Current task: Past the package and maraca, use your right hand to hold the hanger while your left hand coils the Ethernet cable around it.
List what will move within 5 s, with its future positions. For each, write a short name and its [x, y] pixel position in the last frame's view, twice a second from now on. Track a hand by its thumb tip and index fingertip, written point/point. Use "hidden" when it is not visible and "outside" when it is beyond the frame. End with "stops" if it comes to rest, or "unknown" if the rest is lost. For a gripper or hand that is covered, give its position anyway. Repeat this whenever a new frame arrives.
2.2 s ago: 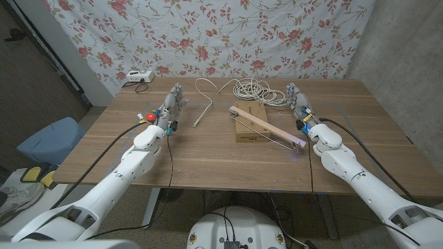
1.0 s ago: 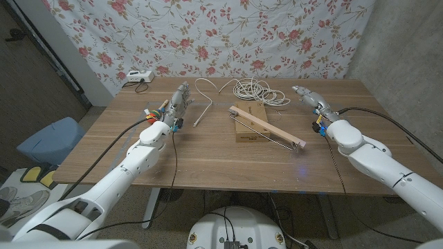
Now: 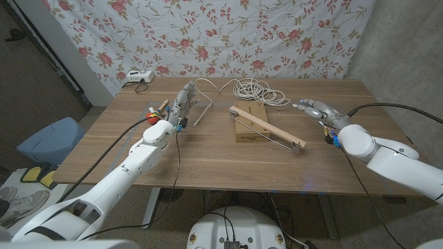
wooden clothes hanger: [267, 128] [267, 128] [267, 128] [267, 128] [267, 128] [267, 128] [266, 127] [263, 126] [262, 122] [264, 114] [266, 108]
left robot hand: [199, 100]/[193, 82] [199, 100]/[193, 82] [198, 101]/[194, 83] [198, 102]/[194, 83] [198, 102]/[194, 83] [199, 102]/[194, 84] [198, 102]/[193, 84] [198, 102]/[193, 84] [195, 102]/[194, 86] [191, 103]/[196, 90] [190, 104]/[198, 96]
right robot hand: [293, 105]/[300, 101] [292, 114]/[300, 109] [288, 121]/[298, 115] [284, 126]/[293, 121] [279, 130]/[289, 125] [274, 135]/[285, 128] [280, 139]/[284, 128] [285, 139]/[284, 125] [285, 134]/[286, 121] [285, 128]/[288, 115] [286, 123]/[290, 110]

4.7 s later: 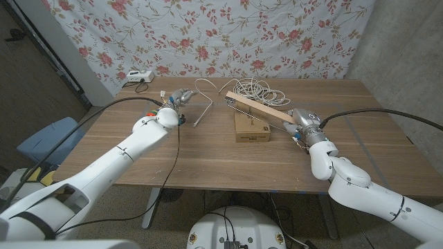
wooden clothes hanger: [264, 111] [267, 106] [270, 103] [272, 102] [275, 101] [277, 102] [279, 102] [279, 102] [280, 102] [279, 100] [277, 96]
left robot hand: [190, 104]/[197, 92] [191, 104]/[199, 99] [192, 105]/[199, 104] [192, 107]/[198, 106] [193, 109]/[195, 107] [194, 109]/[191, 107] [195, 109]/[190, 108] [197, 110]/[192, 109] [200, 110]/[194, 110] [203, 110]/[197, 111] [207, 106]/[201, 108]
right robot hand: [285, 125]/[289, 112] [287, 121]/[291, 109] [288, 119]/[293, 107] [291, 118]/[295, 106] [293, 118]/[298, 106] [296, 119]/[301, 106] [298, 119]/[302, 107] [299, 119]/[303, 107] [299, 118]/[303, 106] [298, 116]/[303, 105] [297, 113]/[301, 101]

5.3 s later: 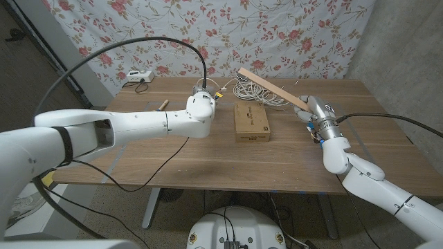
wooden clothes hanger: [276, 92] [273, 86] [270, 85] [266, 88] [259, 90] [247, 93] [240, 97] stops
left robot hand: [210, 102]/[205, 104] [216, 98]/[215, 97] [217, 90]/[220, 86] [214, 76]/[215, 72] [213, 64]/[213, 61] [220, 57]/[222, 54] [226, 56]/[230, 52] [227, 60]/[233, 57] [225, 66]/[231, 70] [224, 72]/[229, 82] [228, 79]/[231, 89]
right robot hand: [296, 109]/[300, 98] [292, 105]/[297, 93] [288, 103]/[293, 91] [286, 106]/[289, 93] [279, 107]/[283, 94] [270, 108]/[275, 94] [263, 110]/[267, 96] stops

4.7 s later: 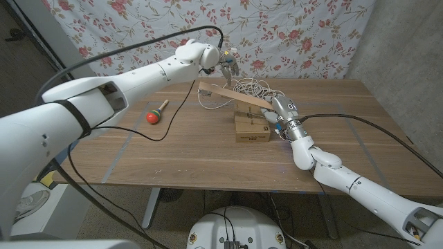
brown cardboard package: [252, 122] [252, 122] [252, 122] [252, 122] [248, 122] [243, 121] [243, 118] stops
left robot hand: [225, 74]/[230, 84] [230, 82]/[232, 91] [235, 90]/[239, 96] [237, 95]/[244, 99] [236, 98]/[243, 100] [232, 99]/[239, 100] [224, 98]/[230, 98] [218, 95]/[224, 91] [216, 89]/[222, 82] [213, 88]/[218, 80] [211, 92]/[214, 87]

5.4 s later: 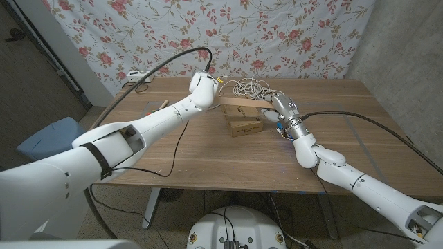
wooden clothes hanger: [240, 103] [239, 105] [238, 103] [236, 101] [235, 100] [236, 95] [234, 94] [231, 93] [228, 92] [224, 91] [221, 91]
white Ethernet cable: [248, 92] [248, 92] [248, 90] [248, 86] [246, 80] [248, 78] [246, 78] [244, 79] [240, 80] [235, 81] [230, 80]
left robot hand: [208, 96]/[211, 92] [208, 94]/[211, 91] [209, 83]/[212, 80] [211, 62]/[214, 59] [215, 39]/[217, 35] [224, 24]/[228, 21] [214, 29]/[220, 26] [205, 35]/[212, 31] [191, 38]/[199, 33] [171, 36]/[181, 32] [153, 34]/[163, 31]
right robot hand: [262, 110]/[266, 97] [261, 110]/[265, 97] [261, 109]/[265, 96] [260, 109]/[264, 95] [260, 108]/[264, 95] [260, 105]/[265, 92] [258, 104]/[263, 91] [255, 102]/[260, 90] [252, 101]/[256, 89] [248, 101]/[252, 88] [245, 101]/[249, 88]

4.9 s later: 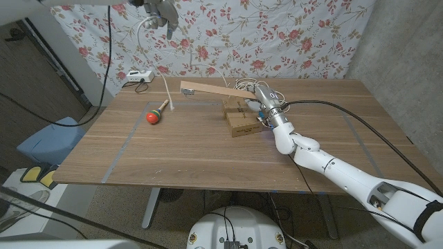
wooden clothes hanger: [221, 91] [220, 90] [222, 86] [225, 78] [231, 70] [243, 60] [253, 52] [247, 56] [232, 70] [215, 86] [210, 98]
white Ethernet cable: [230, 79] [232, 84] [233, 83] [234, 85] [240, 89] [244, 89] [243, 89] [241, 89] stops
left robot hand: [147, 26]/[158, 24] [172, 52]/[182, 48] [191, 58]/[200, 53] [200, 70]/[209, 64] [200, 82]/[209, 75] [196, 93]/[204, 86] [183, 96]/[190, 89] [176, 92]/[182, 85] [182, 80]/[189, 73] [189, 67]/[198, 60] [197, 55]/[204, 47]
right robot hand: [246, 101]/[250, 88] [245, 100]/[249, 88] [246, 98]/[250, 85] [251, 93]/[255, 81] [256, 89]/[262, 77] [263, 85]/[270, 71] [270, 82]/[277, 69] [267, 83]/[275, 71] [258, 90]/[262, 77] [247, 99]/[247, 83] [240, 104]/[242, 89]

